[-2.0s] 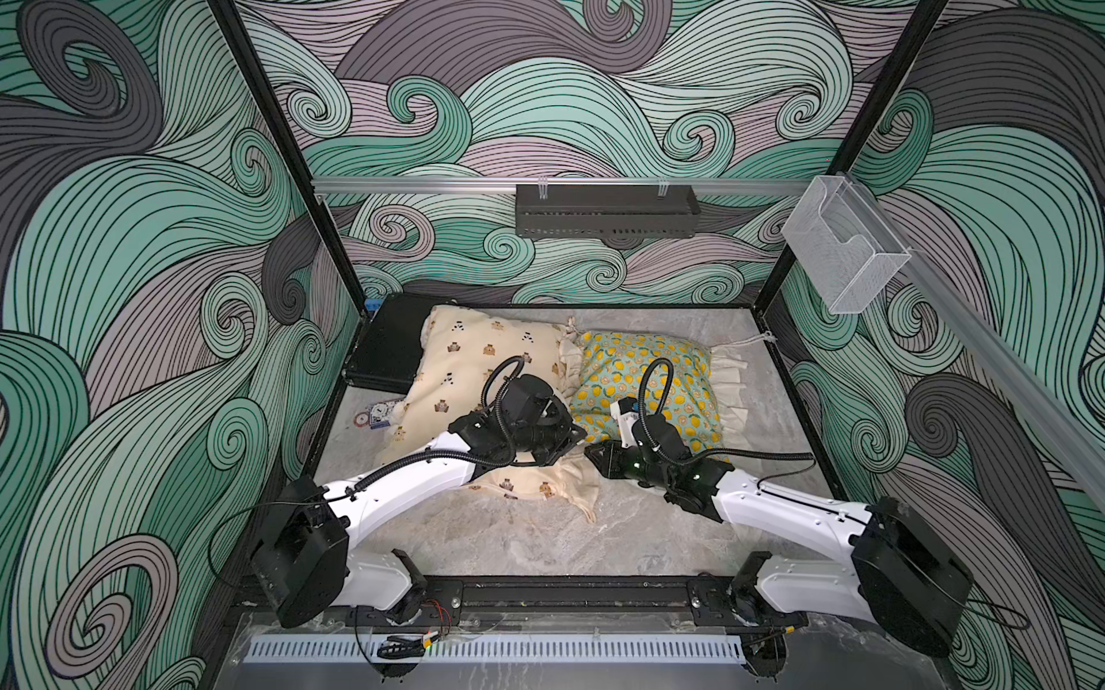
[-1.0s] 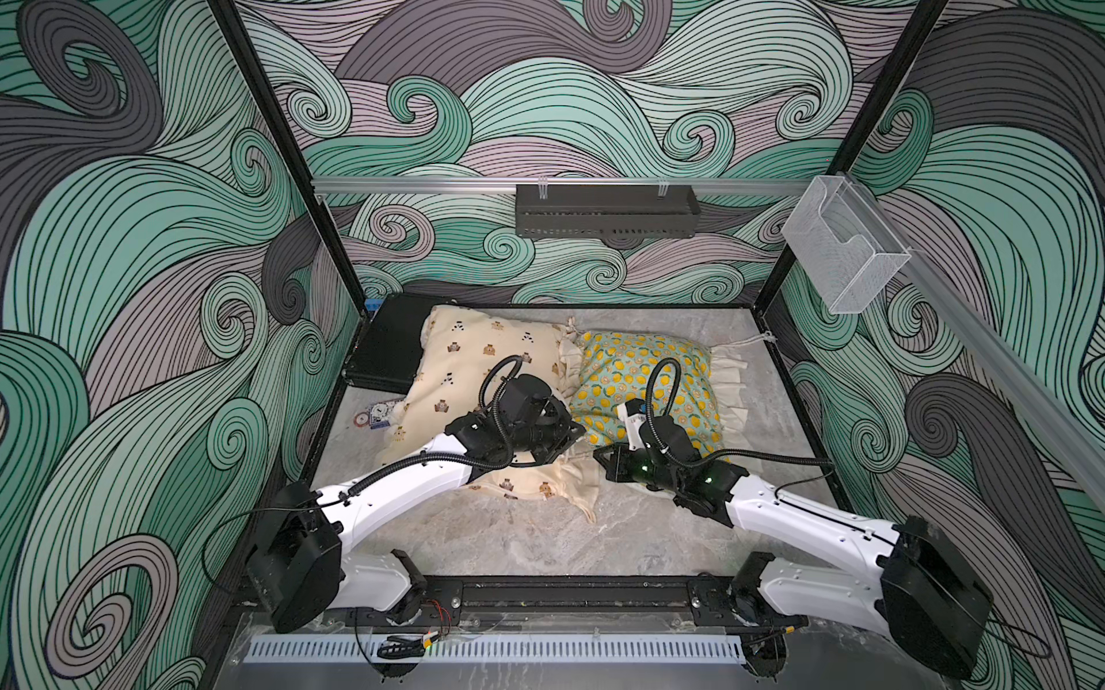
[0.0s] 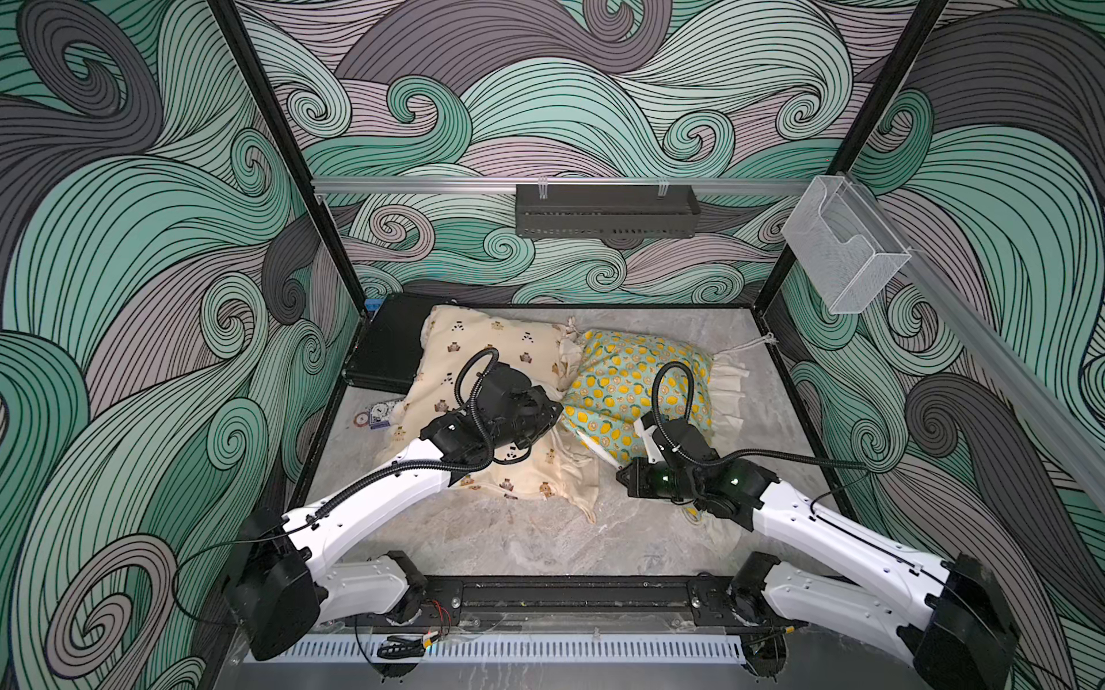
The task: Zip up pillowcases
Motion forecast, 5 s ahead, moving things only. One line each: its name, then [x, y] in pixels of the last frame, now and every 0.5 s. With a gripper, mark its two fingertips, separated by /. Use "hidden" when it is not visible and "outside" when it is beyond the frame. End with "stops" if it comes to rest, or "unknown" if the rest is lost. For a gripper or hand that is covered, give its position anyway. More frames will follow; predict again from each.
lemon-print pillow: [647, 402] [643, 405] [636, 407] [627, 409] [620, 410] [613, 413] [611, 415] [611, 424] [610, 423] [612, 420] [647, 405]
robot's left gripper: [560, 407]/[560, 407] [549, 401]/[549, 400] [536, 398]/[536, 398] [518, 396]/[519, 395] [504, 394]/[505, 393] [494, 391]/[494, 391] [497, 392]/[497, 391] [502, 389]/[503, 389] [503, 391]/[504, 390] [506, 391]/[506, 391] [546, 403]/[547, 402]
robot's right gripper: [618, 477]/[619, 477] [627, 480]/[628, 480] [633, 487]/[634, 487] [633, 490]/[634, 491] [633, 493]/[634, 493] [636, 497]/[637, 497] [639, 500]/[641, 501] [640, 466]/[664, 473] [644, 446]/[677, 470] [644, 432]/[656, 443] [704, 381]/[705, 382]

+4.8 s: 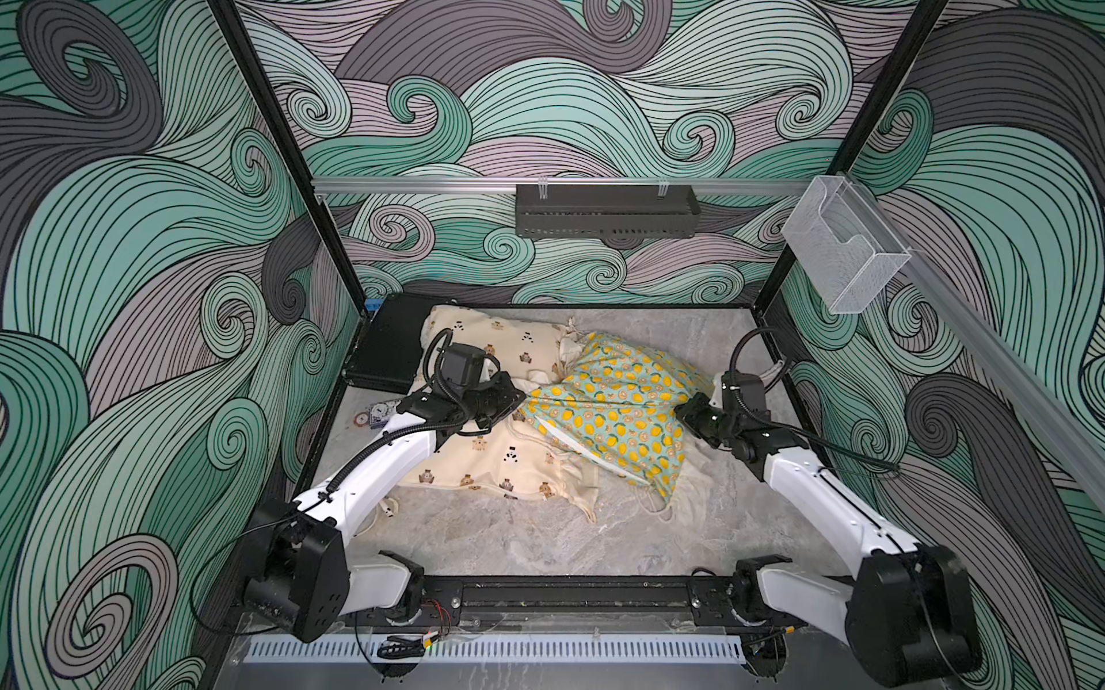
lemon-print pillow: [625, 409] [691, 397] [692, 380] [687, 380] [689, 388] stops
robot's left gripper: [525, 397]/[525, 397] [594, 412]/[595, 412] [655, 447]/[656, 447] [664, 471]/[665, 471] [674, 487]/[675, 487] [623, 474]/[653, 478] [561, 430]/[606, 433] [422, 382]/[468, 369] [379, 407]/[422, 395] [399, 400]/[441, 395] [400, 401]/[441, 395]
robot's right gripper: [677, 409]/[678, 410] [746, 352]/[747, 352] [731, 340]/[732, 341] [731, 362]/[743, 374] [729, 353]/[760, 379] [655, 356]/[691, 374] [653, 418]/[691, 433] [702, 376]/[746, 393] [707, 387]/[751, 397] [692, 398]/[735, 402] [690, 394]/[731, 397]

